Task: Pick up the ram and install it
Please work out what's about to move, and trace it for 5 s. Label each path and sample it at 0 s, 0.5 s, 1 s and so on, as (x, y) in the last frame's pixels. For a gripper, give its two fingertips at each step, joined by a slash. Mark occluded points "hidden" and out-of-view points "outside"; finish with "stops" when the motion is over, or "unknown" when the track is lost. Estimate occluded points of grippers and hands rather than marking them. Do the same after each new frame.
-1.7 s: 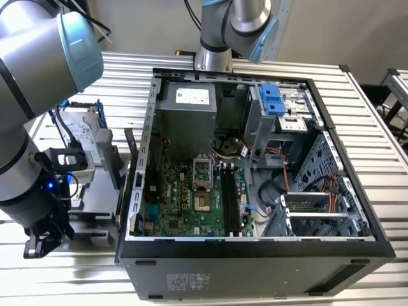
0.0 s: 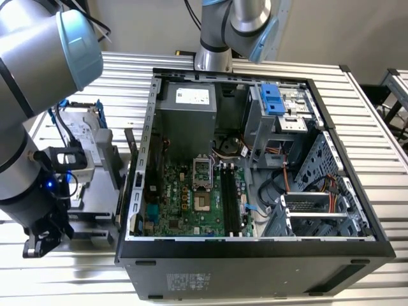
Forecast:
RAM stick: (75, 236) (73, 234) (72, 232) (70, 231) (69, 229) (68, 227) (67, 226) (66, 226) stops
gripper: (27, 281)/(27, 281) (25, 280)/(25, 280) (24, 280)/(24, 280) (22, 278)/(22, 278) (21, 278)/(21, 278) (20, 277)/(20, 277) (19, 276)/(19, 276) stops

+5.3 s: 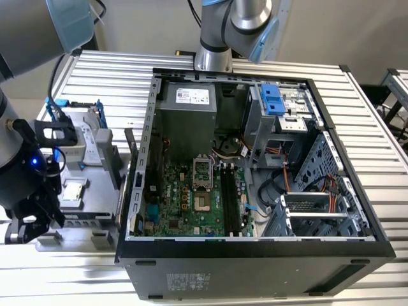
RAM stick: (64, 223) (64, 222) (62, 220) (61, 219) (61, 217) (60, 216) (59, 214) (58, 213) (57, 211) (55, 209) (54, 207)
gripper: (16, 274)/(16, 274) (14, 273)/(14, 273) (13, 272)/(13, 272) (12, 271)/(12, 271) (10, 270)/(10, 270) (9, 269)/(9, 269) (7, 268)/(7, 268) (5, 267)/(5, 267) (4, 266)/(4, 266) (2, 265)/(2, 265) (0, 264)/(0, 264)

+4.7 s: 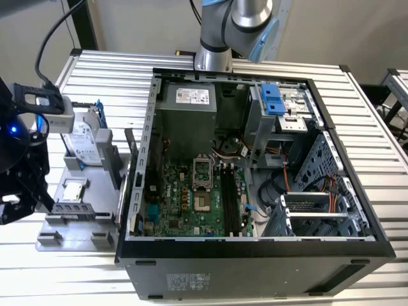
RAM stick: (55, 208) (54, 206) (53, 204) (51, 202) (50, 200) (49, 198) (48, 196) (46, 193) (44, 190) (42, 187) (39, 184)
gripper: (1, 265)/(1, 265) outside outside outside outside outside outside outside outside outside outside

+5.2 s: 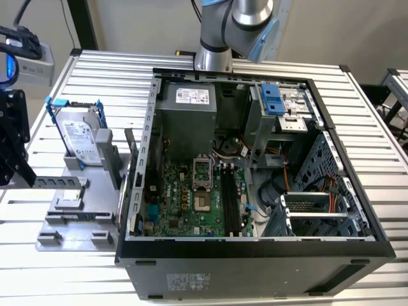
RAM stick: (38, 183) (36, 180) (33, 177) (31, 173) (27, 169) (24, 166) (22, 162) (20, 159) (18, 158) (20, 157) (33, 158)

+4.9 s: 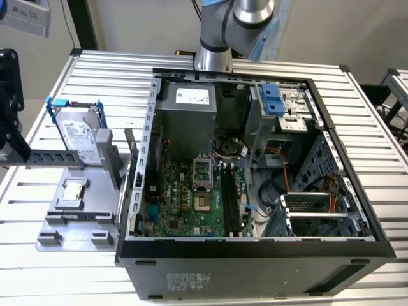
RAM stick: (31, 157) (43, 158) (56, 158) (68, 158) (80, 158) (92, 159) (104, 159) (115, 159) (127, 159) (139, 159) (152, 159)
gripper: outside outside (7, 211)/(7, 211) (24, 205)/(24, 205) (41, 198)/(41, 198) (59, 192)/(59, 192) (76, 185)/(76, 185) (91, 179)/(91, 179) (105, 174)/(105, 174) (119, 169)/(119, 169) (132, 164)/(132, 164)

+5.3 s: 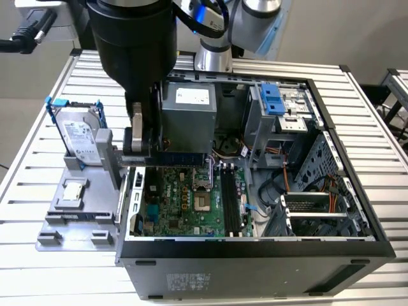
RAM stick: (160, 159) (172, 159) (185, 159) (198, 159) (209, 159) (220, 159) (230, 159) (241, 159) (251, 158) (262, 158) (268, 158)
gripper: (140, 161)/(140, 161) (153, 156)/(153, 156) (165, 151)/(165, 151) (176, 147)/(176, 147) (187, 143)/(187, 143) (197, 139)/(197, 139) (206, 136)/(206, 136) (214, 133)/(214, 133) (222, 130)/(222, 130) (229, 127)/(229, 127) (235, 124)/(235, 124)

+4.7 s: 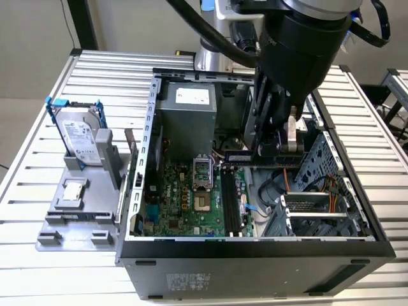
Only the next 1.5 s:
RAM stick: (266, 158) (269, 158) (273, 158) (275, 157)
gripper: (232, 125)/(232, 125) (238, 123)/(238, 123) stops

